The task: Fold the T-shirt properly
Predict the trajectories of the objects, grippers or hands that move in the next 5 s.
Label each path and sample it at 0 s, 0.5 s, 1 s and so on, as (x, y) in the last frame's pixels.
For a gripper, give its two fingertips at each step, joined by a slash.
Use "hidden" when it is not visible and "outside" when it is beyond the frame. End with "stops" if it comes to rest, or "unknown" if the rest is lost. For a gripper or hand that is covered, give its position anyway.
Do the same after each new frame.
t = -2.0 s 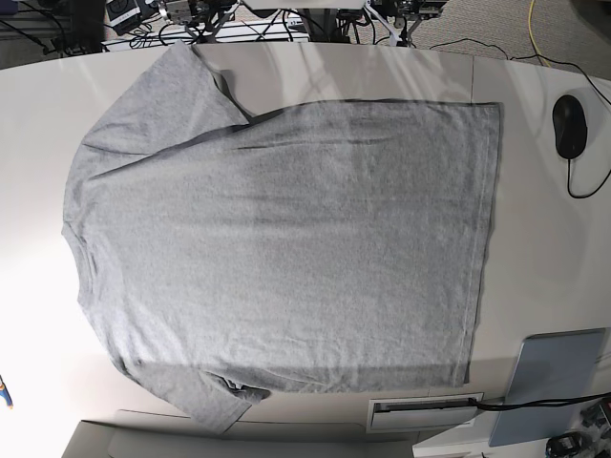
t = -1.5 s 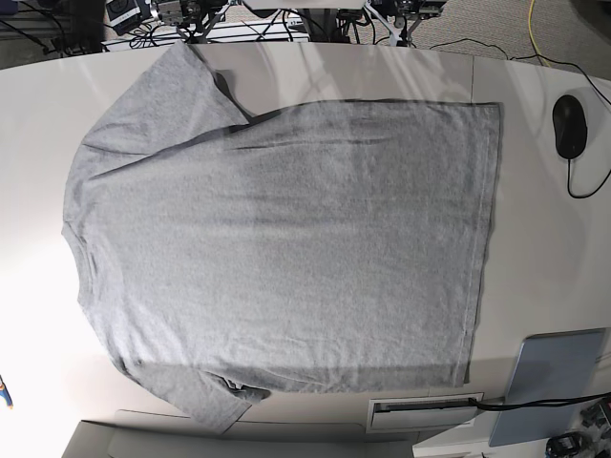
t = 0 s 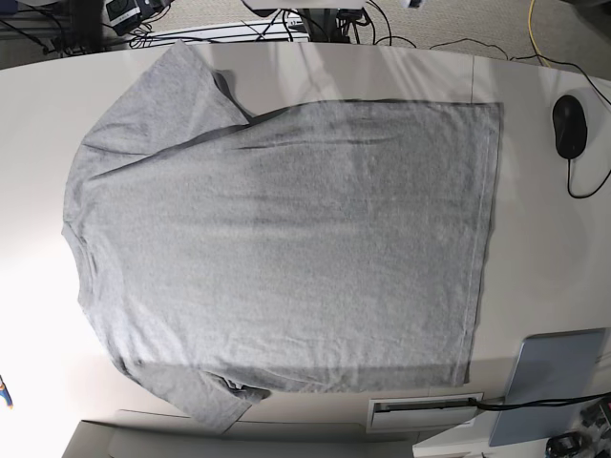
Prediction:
grey T-shirt: (277, 239) (277, 239) (277, 239) (277, 239) (277, 239) (277, 239) (277, 239) (277, 239) (277, 239) (273, 215) (271, 204)
robot's left gripper: outside outside (485, 87)/(475, 74) (504, 125)/(492, 105) (491, 144)/(481, 124) (483, 126)/(482, 124) (483, 126)/(482, 124) (483, 126)/(482, 124) (481, 126)/(480, 124) (480, 85)/(478, 83) (495, 81)/(493, 79)
robot's right gripper: outside outside (54, 55)/(34, 67) (39, 84)/(20, 96) (39, 84)/(20, 96) (56, 88)/(42, 105) (99, 90)/(91, 109) (123, 115)/(116, 134) (123, 129)/(122, 130) (97, 100)/(96, 101) (82, 94)/(81, 95)

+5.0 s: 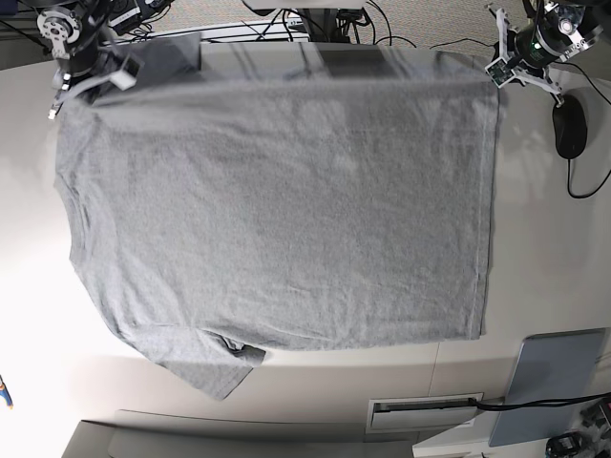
grey T-shirt: (271, 204) (272, 239) (272, 248) (272, 251) (272, 252) (272, 254) (272, 254) (272, 254) (272, 254) (272, 221) (271, 170)
robot's left gripper: (495, 81)/(493, 79) (494, 135)/(492, 133) (477, 174)/(475, 172) (479, 192)/(477, 190) (479, 199)/(477, 197) (485, 226)/(483, 224) (486, 226)/(483, 225) (491, 230)/(472, 216) (446, 194)/(445, 194) (451, 139)/(450, 138) (452, 94)/(452, 93)
robot's right gripper: (82, 94)/(81, 95) (77, 173)/(75, 174) (92, 201)/(91, 202) (101, 230)/(100, 232) (104, 235)/(103, 236) (104, 236)/(102, 238) (103, 236)/(102, 237) (99, 234)/(81, 245) (95, 193)/(94, 193) (87, 153)/(86, 153) (81, 91)/(80, 91)

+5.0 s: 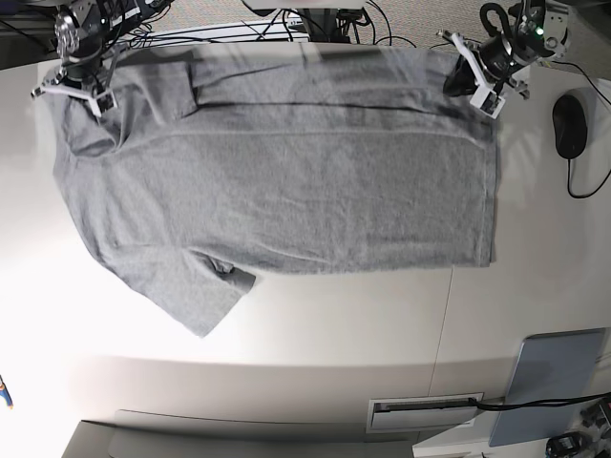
robot's left gripper: (452, 94)/(452, 93) (475, 122)/(474, 121) (521, 210)/(500, 203) (510, 231)/(491, 228) (499, 252)/(481, 252) (485, 254)/(467, 254) (473, 252)/(471, 252) stops
robot's right gripper: (81, 91)/(80, 91) (50, 112)/(49, 112) (60, 192)/(34, 197) (62, 207)/(38, 209) (65, 222)/(41, 224) (65, 222)/(41, 224) (88, 254)/(66, 257) (139, 262)/(118, 265) (128, 261)/(127, 261) (131, 277)/(114, 281) (132, 274)/(111, 279)

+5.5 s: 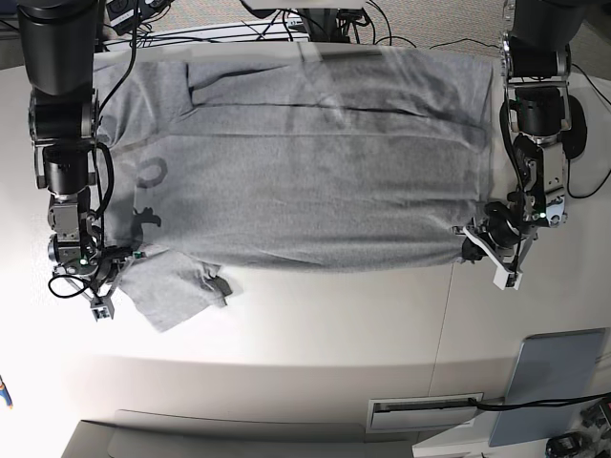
grey T-shirt: (270, 170) (271, 153) (272, 136) (268, 123) (266, 117) (264, 114) (264, 114) (267, 114) (279, 116) (300, 123) (265, 119)
robot's left gripper: (470, 252)/(468, 252) (474, 243)/(472, 242) (482, 208)/(480, 208) (476, 176)/(475, 175) (474, 169)/(472, 168) (472, 148)/(470, 147) (476, 142)/(474, 141) (490, 138)/(465, 133) (459, 126)/(456, 125) (514, 161)/(509, 160) (370, 131)/(365, 129)
robot's right gripper: (113, 268)/(112, 268) (89, 264)/(88, 265) (62, 196)/(61, 197) (66, 139)/(64, 139) (65, 113)/(64, 114) (62, 102)/(60, 102) (66, 104)/(64, 105) (72, 107)/(64, 109) (73, 115)/(65, 118) (75, 119)/(66, 122) (77, 119)/(69, 122)

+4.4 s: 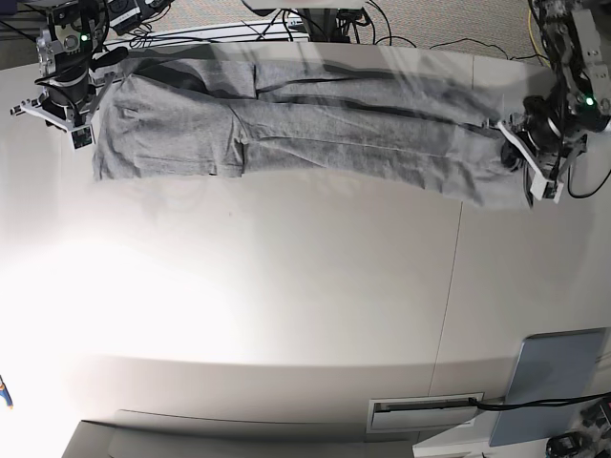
grey T-shirt: (307, 124) (272, 120) (253, 118) (248, 117) stops
robot's left gripper: (511, 162)/(507, 161) (398, 132)/(393, 130) (306, 128)/(301, 126) (273, 145)/(248, 130) (294, 167)/(269, 149) (304, 164)/(279, 146) stops
robot's right gripper: (75, 120)/(66, 122) (77, 119)/(69, 122) (77, 119)/(69, 122) (77, 120)/(69, 122) (59, 129)/(51, 131) (39, 139)/(31, 139) (84, 128)/(77, 127) (94, 113)/(81, 116) (101, 111)/(83, 110) (126, 117)/(112, 115) (116, 114)/(102, 113)

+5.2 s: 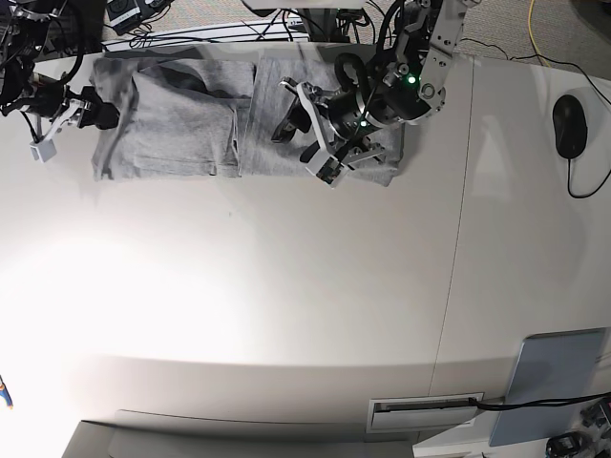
grey T-shirt: (247, 117) (247, 117) (247, 117) (247, 117) (247, 117) (236, 118) (225, 118) (214, 118) (164, 132) (229, 132) (234, 132)
robot's left gripper: (304, 162)/(279, 144) (309, 154)/(284, 137) (309, 153)/(284, 136) (309, 152)/(284, 135) (309, 152)/(284, 135) (309, 152)/(284, 135) (309, 151)/(284, 134) (319, 147)/(295, 130) (322, 146)/(298, 130) (318, 142)/(295, 125) (318, 142)/(295, 125)
robot's right gripper: (118, 117)/(104, 115) (100, 125)/(86, 126) (127, 117)/(113, 116) (106, 118)/(92, 116) (121, 120)/(107, 117) (144, 120)/(131, 117) (179, 122)/(167, 122) (120, 126)/(117, 126) (96, 152)/(92, 153) (225, 144)/(221, 145) (258, 138)/(246, 144)

